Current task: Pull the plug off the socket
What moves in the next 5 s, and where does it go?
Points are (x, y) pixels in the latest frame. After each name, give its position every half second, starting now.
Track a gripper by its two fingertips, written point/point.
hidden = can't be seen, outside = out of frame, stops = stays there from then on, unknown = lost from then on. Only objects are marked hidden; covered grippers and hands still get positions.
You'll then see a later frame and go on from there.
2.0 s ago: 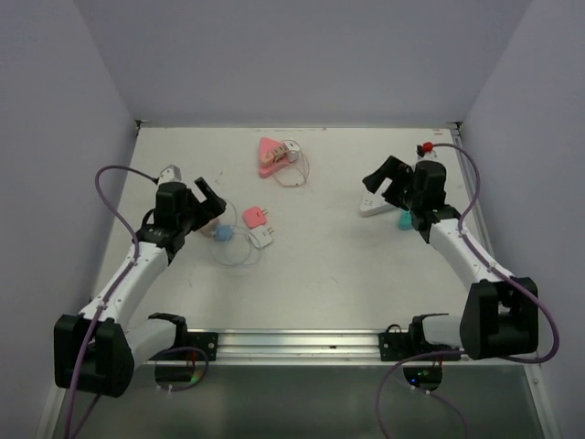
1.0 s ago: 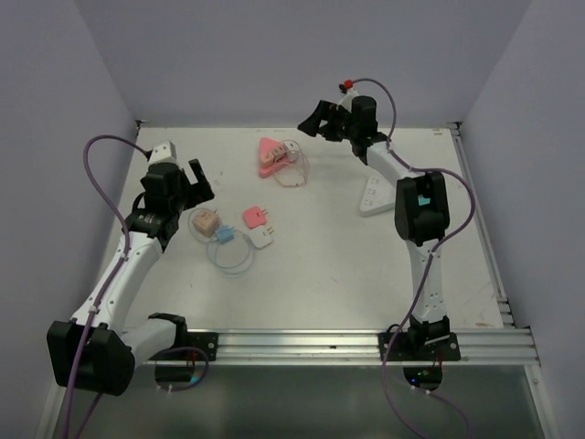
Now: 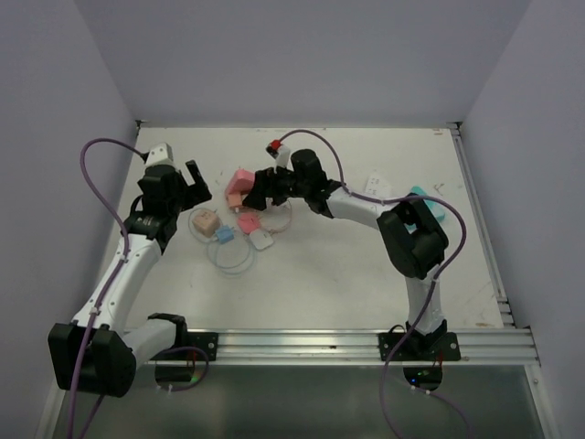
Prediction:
pink triangular power socket: (242, 186) (246, 187) (246, 187) (246, 187) (252, 189) (262, 190) (260, 189) stops
orange charger with pink cable: (235, 200) (237, 202) (237, 202) (237, 203) (248, 203) (265, 205) (267, 204) (264, 207) (262, 203) (264, 205) (274, 212)
brownish-pink cube plug: (249, 198) (250, 198) (250, 198) (251, 199) (261, 198) (277, 195) (275, 190) stops
white oblong charger: hidden (263, 193) (264, 194) (264, 195) (274, 192) (287, 186) (283, 180) (277, 181) stops
robot's left gripper: (174, 196)/(205, 185) (193, 193)/(222, 186) (215, 167)/(241, 177) (231, 178)/(250, 190) (246, 184)/(254, 189) (260, 187)/(267, 189) (256, 184)/(265, 184) (250, 190)/(259, 190) (248, 186)/(258, 186) (247, 188)/(256, 188) (256, 189)/(266, 190)
robot's right gripper: (245, 202)/(262, 193) (267, 201)/(288, 192) (280, 218)/(300, 207) (284, 224)/(303, 213) (285, 225)/(303, 215) (292, 226)/(312, 216) (293, 217)/(312, 216) (267, 217)/(286, 219) (257, 211)/(274, 215) (259, 205)/(266, 207) (275, 210)/(282, 212)

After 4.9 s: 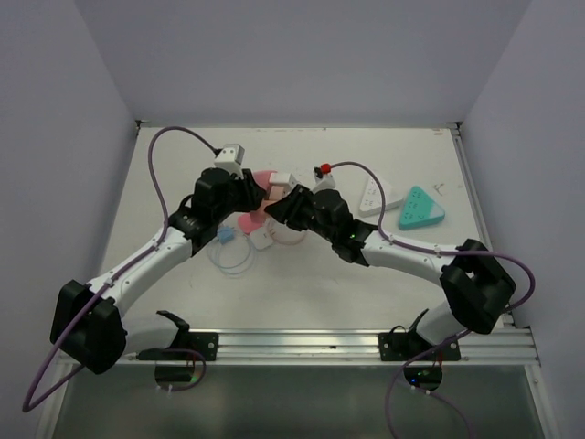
pink triangular power socket: (261, 191) (246, 187) (243, 185) (249, 185) (252, 185) (255, 183) (255, 182) (261, 183) (226, 178) (231, 177) (243, 178)
orange charger with pink cable: (270, 207) (288, 226) (301, 246) (309, 263) (314, 270) stops
brownish-pink cube plug: (276, 193) (262, 187) (259, 185) (267, 187) (269, 187) (270, 187) (271, 185) (277, 188) (290, 203) (294, 247) (296, 260)
white oblong charger: (282, 180) (266, 173) (263, 171) (273, 173) (276, 173) (278, 171) (278, 170) (284, 173) (243, 163) (252, 164) (266, 168)
robot's left gripper: (252, 189)/(261, 189) (229, 182)/(240, 181) (237, 182)/(247, 182) (245, 183)/(255, 184) (247, 182)/(256, 183) (249, 181)/(259, 182) (250, 180)/(259, 182) (252, 180)/(261, 181) (219, 176)/(229, 175) (223, 176)/(233, 175) (236, 175)/(246, 176)
robot's right gripper: (268, 208)/(276, 211) (293, 220)/(300, 223) (298, 248)/(305, 250) (306, 244)/(326, 251) (297, 202)/(316, 210) (273, 181)/(289, 189) (266, 184)/(276, 188) (274, 186)/(279, 188) (289, 202)/(294, 204) (290, 248)/(296, 249) (290, 253)/(307, 254)

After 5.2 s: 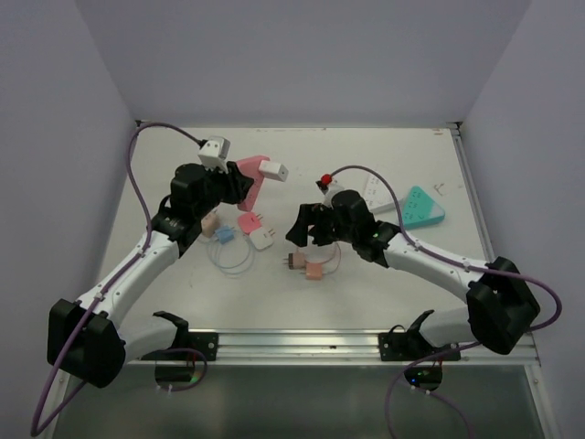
pink triangular power socket: (250, 178) (259, 185) (261, 187) (252, 181) (229, 179) (230, 178) (233, 179) (242, 180) (286, 188) (332, 194) (338, 192)
white oblong charger: (273, 170) (285, 180) (289, 180) (295, 188) (301, 206) (281, 260) (278, 274) (278, 280) stops
robot's left gripper: (243, 177)/(252, 179) (255, 184)/(264, 187) (258, 184)/(266, 187) (258, 183)/(267, 186) (222, 175)/(233, 176) (224, 174)/(234, 175) (227, 175)/(237, 175) (235, 176)/(245, 177) (281, 187)/(288, 188) (330, 190)/(335, 192) (329, 191)/(341, 192)
robot's right gripper: (288, 236)/(308, 232) (288, 200)/(313, 182) (284, 188)/(296, 176) (289, 190)/(297, 181) (302, 210)/(310, 202) (276, 263)/(282, 259) (267, 271)/(281, 265) (281, 255)/(302, 246) (317, 231)/(344, 221) (339, 240)/(368, 231) (340, 244)/(370, 236)

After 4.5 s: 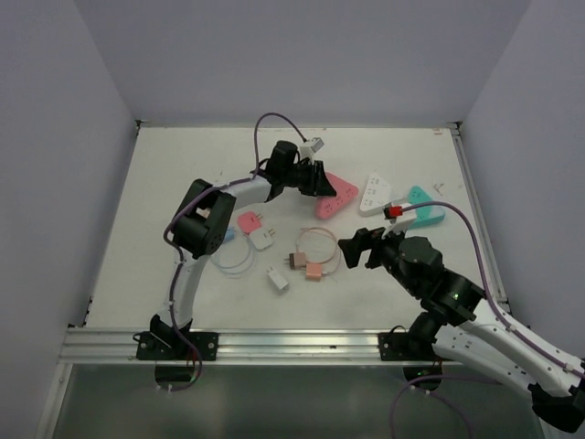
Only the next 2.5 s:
robot's left gripper: (330, 192)/(335, 193) (328, 190)/(341, 191) (289, 166)/(312, 165) (213, 144)/(246, 141) (125, 205)/(163, 194) (106, 229)/(141, 213)
robot's right gripper: (340, 241)/(368, 232) (341, 245)/(370, 236) (359, 230)/(394, 224) (407, 212)/(447, 214) (452, 220)/(492, 225) (448, 220)/(489, 223)

